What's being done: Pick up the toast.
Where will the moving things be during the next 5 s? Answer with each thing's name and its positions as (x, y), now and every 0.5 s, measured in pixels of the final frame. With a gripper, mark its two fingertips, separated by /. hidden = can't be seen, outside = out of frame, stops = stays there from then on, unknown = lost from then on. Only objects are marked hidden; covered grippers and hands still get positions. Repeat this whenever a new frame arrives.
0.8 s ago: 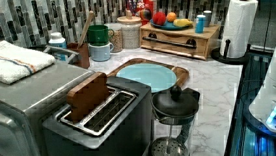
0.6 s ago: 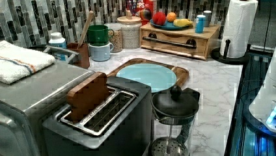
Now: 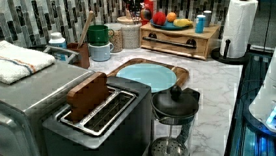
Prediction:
black gripper with blue fingers: (135, 25)/(138, 25) (130, 33)/(133, 33) (121, 39)/(133, 39) (103, 43)/(132, 42) (87, 53)/(122, 54) (90, 65)/(122, 65) (83, 67)/(112, 68) (73, 69)/(100, 72) (65, 69)/(91, 72) (68, 75)/(94, 78) (74, 79)/(100, 83)

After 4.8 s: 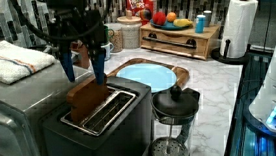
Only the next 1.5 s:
brown toast slice: (89, 103) (89, 94) (90, 86) (90, 78)
black gripper with blue fingers: (72, 82)/(100, 85) (77, 75)/(99, 79) (82, 69)/(98, 73) (87, 62)/(98, 67)

